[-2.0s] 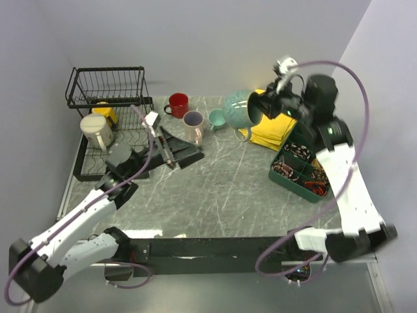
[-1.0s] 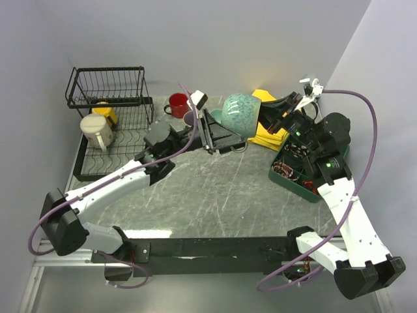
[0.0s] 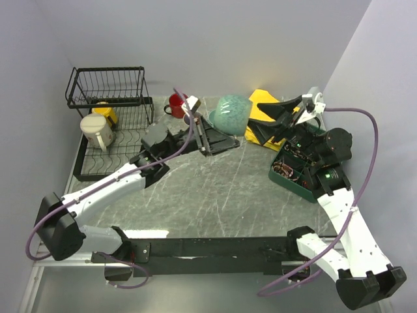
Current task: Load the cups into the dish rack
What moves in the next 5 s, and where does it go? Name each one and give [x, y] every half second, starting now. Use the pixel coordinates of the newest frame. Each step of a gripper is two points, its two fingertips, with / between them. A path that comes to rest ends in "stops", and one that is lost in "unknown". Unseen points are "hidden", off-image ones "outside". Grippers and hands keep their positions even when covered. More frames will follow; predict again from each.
speckled teal mug: [233, 117] [176, 121] [128, 137] [107, 147] [100, 150] [94, 153] [91, 152] [93, 149] [94, 146] stops
robot's left gripper: [239, 142]/[239, 141] [194, 142]/[194, 140] [148, 148]/[147, 145] [126, 156]/[125, 152] [117, 157]/[117, 153] [108, 160]/[108, 156] [103, 160]/[103, 156] [105, 162]/[106, 158] [103, 161]/[105, 156] [97, 162]/[102, 152] [96, 162]/[103, 151]
robot's right gripper: [245, 118]/[257, 103] [244, 136]/[258, 117] [250, 144]/[267, 129] [249, 162]/[265, 150] [250, 178]/[263, 161] [251, 176]/[264, 161] [251, 179]/[264, 163] [251, 179]/[264, 164] [253, 178]/[266, 163] stops

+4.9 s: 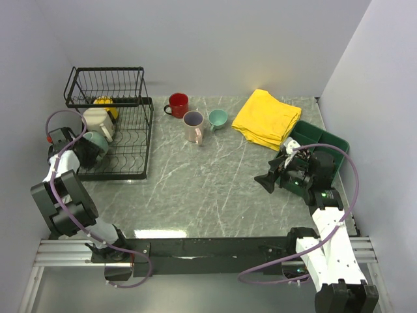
tall pink mug: [194, 127] [194, 127] [194, 127] [194, 127] [194, 127] [194, 127] [194, 127] [194, 127] [192, 131] [192, 118] [208, 115]
robot's left gripper: [96, 162]/[102, 151] [99, 167]/[108, 155] [88, 163]/[99, 149] [92, 149]/[107, 134] [124, 151]/[139, 143] [132, 162]/[144, 154] [133, 163]/[145, 154] [135, 165]/[146, 156] [142, 164]/[149, 155] [162, 157]/[163, 149] [208, 142]/[206, 137]
robot's right gripper: [255, 177]/[268, 163] [255, 176]/[269, 162] [256, 176]/[269, 161] [256, 177]/[269, 162] [245, 155]/[256, 140] [200, 107]/[217, 100] [195, 116]/[207, 113] [196, 122]/[204, 120] [198, 123]/[199, 122] [201, 104]/[203, 104] [220, 95]/[222, 95]

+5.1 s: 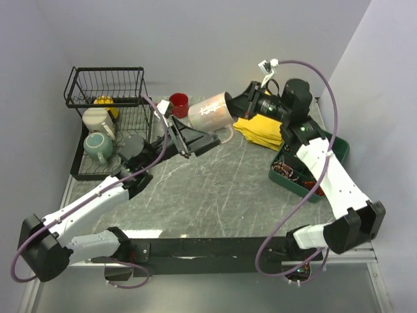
tall pink mug: [212, 115] [222, 100] [223, 103] [222, 111] [226, 103] [221, 107] [191, 111] [160, 124] [134, 137] [123, 140] [122, 142]
robot's left gripper: [219, 140]/[217, 136] [222, 136]/[219, 134] [228, 137]/[229, 134] [233, 132]/[233, 129] [237, 120]/[237, 120] [233, 126]/[232, 125] [207, 129]/[207, 128] [164, 137]/[165, 135] [144, 149]/[145, 146] [132, 151]/[133, 148] [130, 152]/[132, 149]
robot's right gripper: [221, 104]/[221, 104] [231, 88]/[232, 88] [230, 98]/[230, 98] [229, 101]/[230, 101] [234, 94]/[234, 94] [231, 101]/[234, 97] [229, 122]/[234, 114] [239, 149]/[243, 137] [250, 168]/[255, 159] [259, 165]/[265, 155] [262, 164]/[268, 153]

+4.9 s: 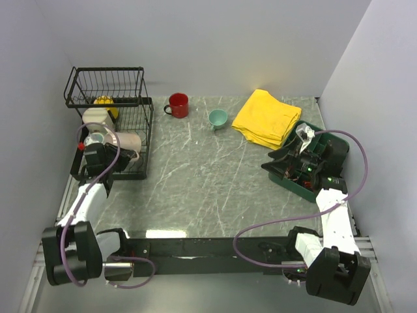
tall pink mug: [123, 143] [119, 136] [124, 133] [126, 130] [127, 128] [127, 127] stops
robot's left gripper: [131, 154]/[133, 151] [126, 147]/[128, 144] [131, 144]/[134, 141] [131, 143]/[134, 140] [132, 136]/[138, 132] [128, 135]/[139, 127] [126, 130]/[138, 123] [132, 129]/[139, 125] [119, 130]/[136, 121] [119, 139]/[139, 132] [136, 155]/[152, 151]
robot's right gripper: [262, 164]/[268, 153] [263, 164]/[269, 153] [264, 163]/[270, 153] [264, 163]/[271, 153] [265, 163]/[272, 153] [266, 163]/[272, 153] [266, 162]/[273, 153] [267, 162]/[273, 153] [267, 163]/[273, 154] [252, 143]/[260, 135] [230, 114]/[244, 116]

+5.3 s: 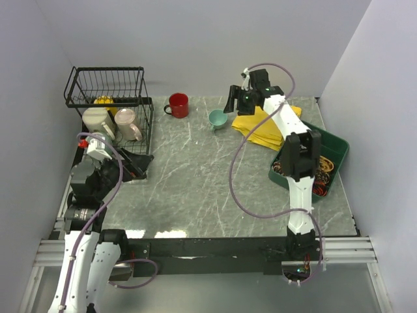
small mint green teacup: [218, 119] [218, 119] [218, 119] [218, 122] [225, 117] [228, 120] [230, 128] [229, 133] stops
robot's left gripper: [137, 160]/[152, 155] [138, 164]/[152, 157] [139, 164]/[151, 157] [141, 165]/[152, 157] [154, 162]/[156, 157] [158, 158]/[156, 155] [174, 159]/[171, 157] [199, 163]/[199, 160] [218, 162]/[218, 160] [232, 154]/[233, 153] [239, 146]/[239, 145]
robot's right gripper: [224, 113]/[237, 115] [220, 117]/[230, 119] [221, 119]/[226, 119] [224, 123]/[224, 123] [230, 111]/[231, 111] [234, 114]/[234, 114] [233, 121]/[233, 121] [233, 124]/[233, 124] stops

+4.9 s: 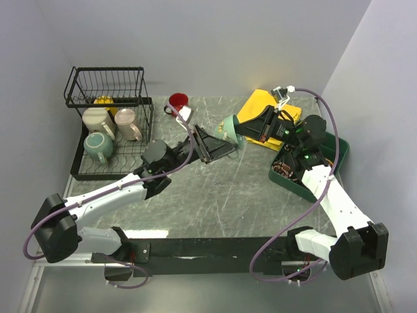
small mint green teacup: [229, 133] [230, 131] [231, 132] [231, 133] [214, 126] [181, 124] [160, 133] [147, 138] [129, 139] [124, 150] [123, 147]
robot's left gripper: [238, 146]/[239, 145] [239, 148]/[240, 148] [240, 151]/[240, 150] [240, 151]/[240, 151] [223, 144]/[223, 143] [194, 142]/[193, 142] [166, 153]/[167, 152] [155, 156]/[157, 156] [137, 151]/[138, 149] [132, 161]/[134, 160] [130, 156]/[132, 154]
robot's right gripper: [232, 127]/[232, 127] [233, 125]/[233, 125] [235, 124]/[235, 124] [235, 125]/[235, 125] [232, 136]/[234, 130] [232, 157]/[235, 143] [250, 164]/[254, 151] [253, 165]/[258, 152] [255, 164]/[260, 151] stops

